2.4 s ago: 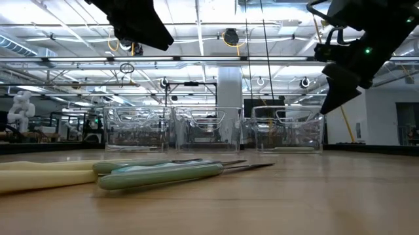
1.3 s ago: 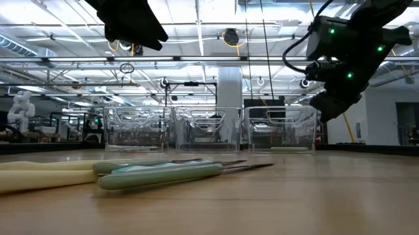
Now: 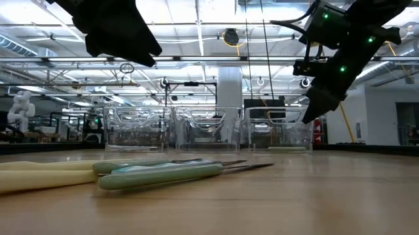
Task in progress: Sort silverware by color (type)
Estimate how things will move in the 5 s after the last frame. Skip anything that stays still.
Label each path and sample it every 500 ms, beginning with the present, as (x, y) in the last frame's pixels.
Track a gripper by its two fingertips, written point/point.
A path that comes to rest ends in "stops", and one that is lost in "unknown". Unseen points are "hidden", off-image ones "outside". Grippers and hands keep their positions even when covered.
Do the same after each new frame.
green-handled knife: (151, 165) (151, 165) (151, 165) (151, 165) (151, 165) (151, 165) (151, 165) (151, 165) (152, 165) (157, 163) (166, 162)
robot's left gripper: (156, 65)/(163, 54) (157, 64)/(162, 54) (151, 62)/(156, 48) (153, 95)/(159, 88) (168, 116)/(172, 110) (173, 105)/(184, 106) (165, 125)/(190, 124) (170, 122)/(197, 121) (158, 137)/(190, 131) (151, 169)/(182, 173) (158, 171)/(175, 173)
robot's right gripper: (304, 119)/(304, 119) (296, 106)/(296, 106) (292, 95)/(292, 95) (297, 92)/(297, 92) (296, 94)/(295, 94) (298, 98)/(297, 99) stops

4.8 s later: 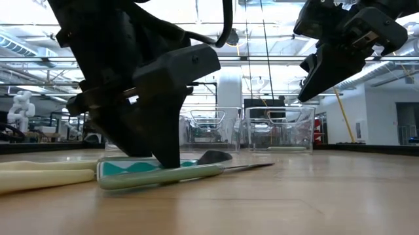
green-handled knife: (160, 163) (176, 162) (187, 162) (188, 163) (190, 164) (189, 164) (194, 164) (194, 164) (196, 164) (196, 164) (192, 165)
teal and white patterned knife: (168, 165) (176, 167) (182, 168) (184, 168) (186, 168) (186, 168) (188, 168) stops
robot's left gripper: (154, 170)/(177, 173) (160, 170)/(173, 172) (186, 141)/(200, 140) (184, 135)/(199, 137) (185, 136)/(203, 138) (186, 165)/(201, 173) (201, 167)/(205, 170) (200, 150)/(201, 151) (180, 167)/(183, 171) (194, 130)/(199, 132) (184, 159)/(188, 162)

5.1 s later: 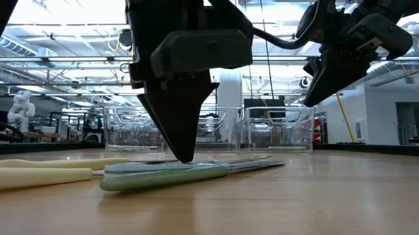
green-handled knife: (191, 165) (186, 168) (177, 169) (172, 169) (172, 169) (172, 169) (169, 168) (183, 167) (209, 166) (221, 165) (224, 164)
green-handled knife: (194, 174) (196, 176) (197, 176) (196, 176) (196, 176) (196, 176) (196, 176) (220, 177) (260, 179) (276, 180) (276, 180)
teal and white patterned knife: (189, 168) (192, 169) (192, 169) (192, 168) (192, 168) (192, 168) (192, 168) (207, 170) (231, 172) (241, 173) (241, 173)
robot's left gripper: (184, 159)/(188, 163) (177, 158)/(180, 162) (170, 158)/(173, 161) (151, 153)/(155, 157) (144, 149)/(147, 154) (135, 146)/(146, 156) (138, 161)/(150, 174) (151, 179)/(154, 186) (176, 175)/(176, 175) (194, 179)/(195, 179) (195, 178)/(195, 178)
robot's right gripper: (306, 105)/(306, 105) (306, 105)/(306, 105) (306, 105)/(306, 105) (306, 105)/(306, 105) (306, 105)/(306, 105) (306, 105)/(306, 105) (306, 105)/(306, 105) (306, 105)/(306, 105) (306, 105)/(306, 105) (307, 140)/(307, 140) (304, 154)/(303, 154)

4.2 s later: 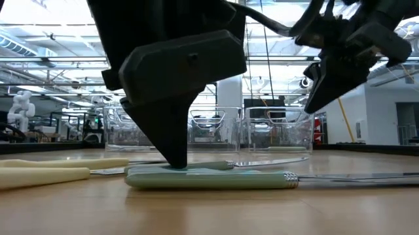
green-handled knife: (219, 165) (222, 165) (225, 164) (227, 163) (228, 163) (232, 163) (243, 164) (243, 164) (245, 163) (263, 161) (269, 161)
robot's left gripper: (179, 175)/(180, 175) (195, 179)/(195, 179) (196, 177)/(196, 177) (198, 169)/(198, 169) (205, 114)/(206, 114) (199, 100)/(199, 100) (192, 128)/(190, 135) (179, 152)/(174, 166) (177, 173)/(174, 179) (189, 174)/(188, 177) (194, 174)/(193, 177)
robot's right gripper: (307, 112)/(307, 112) (306, 154)/(305, 153) (291, 146)/(287, 146) (303, 179)/(296, 177) (304, 180)/(302, 179) (330, 193)/(327, 192) (340, 197)/(338, 196) (340, 197)/(337, 196) (339, 196)/(336, 195) (331, 128)/(328, 129) (355, 111)/(352, 111)

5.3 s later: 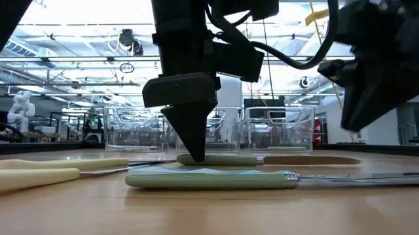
green-handled knife: (268, 160) (270, 159) (271, 158) (273, 157) (284, 157) (286, 157) (288, 157) (292, 158) stops
robot's left gripper: (195, 175)/(194, 177) (199, 176)/(199, 178) (204, 176)/(204, 178) (236, 112)/(240, 116) (213, 120)/(214, 130) (232, 129)/(237, 137) (234, 149)/(240, 157) (252, 163)/(260, 172) (256, 164)/(265, 173) (256, 166)/(266, 175) (257, 161)/(266, 169)
robot's right gripper: (351, 131)/(346, 130) (336, 154)/(316, 142) (328, 163)/(322, 159) (329, 163)/(328, 162) (343, 158)/(343, 158) (341, 157)/(341, 157) (342, 158)/(342, 157) (349, 158)/(348, 158) (352, 158)/(351, 158) stops

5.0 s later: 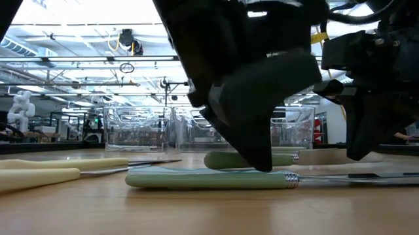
robot's left gripper: (257, 161)/(266, 169) (246, 133)/(254, 140) (240, 168)/(248, 176) (250, 168)/(252, 170) (240, 157)/(242, 159) (219, 74)/(221, 75) outside outside outside outside outside
robot's right gripper: (352, 158)/(352, 158) (351, 158)/(351, 158) (352, 158)/(351, 158) (353, 159)/(352, 159) (359, 134)/(344, 130) (361, 53)/(348, 55) (360, 54)/(346, 55) outside outside outside outside

